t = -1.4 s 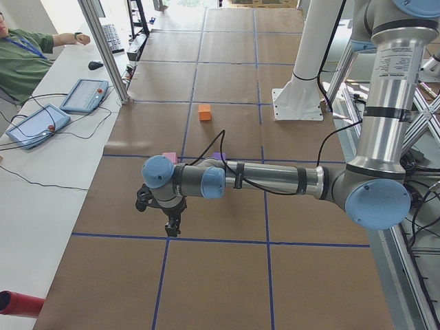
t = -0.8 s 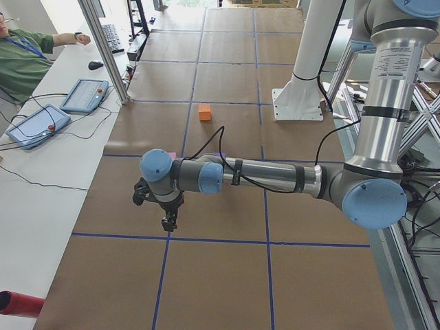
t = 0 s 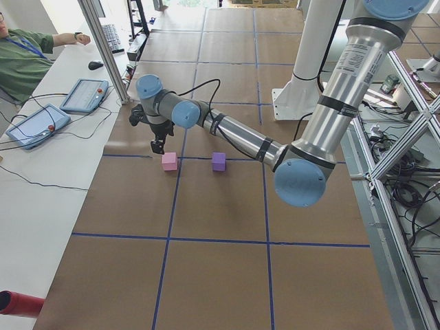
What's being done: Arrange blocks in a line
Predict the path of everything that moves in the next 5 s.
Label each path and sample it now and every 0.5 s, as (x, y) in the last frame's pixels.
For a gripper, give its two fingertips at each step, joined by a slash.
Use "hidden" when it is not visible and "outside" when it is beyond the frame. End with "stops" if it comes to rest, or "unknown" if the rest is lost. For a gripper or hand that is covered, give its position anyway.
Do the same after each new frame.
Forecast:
orange block: (205, 112) (205, 112) (205, 112) (203, 114) (200, 117) (198, 121) (193, 141) (189, 158) (193, 158) stops
black robot gripper: (157, 153)/(163, 146) (187, 120)/(188, 113) (196, 115)/(197, 108) (198, 117)/(198, 111) (198, 121)/(198, 115) (198, 126)/(198, 120) (191, 146)/(194, 139) (186, 163)/(191, 156) (186, 163)/(191, 156) (176, 169)/(182, 161) (154, 193)/(162, 183)

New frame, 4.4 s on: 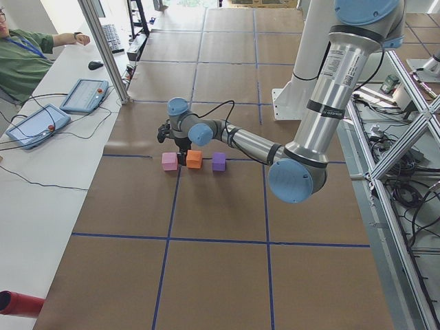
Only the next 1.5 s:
black robot gripper: (182, 165)/(187, 157) (155, 186)/(163, 176) (164, 232)/(171, 220) (170, 241)/(175, 229)

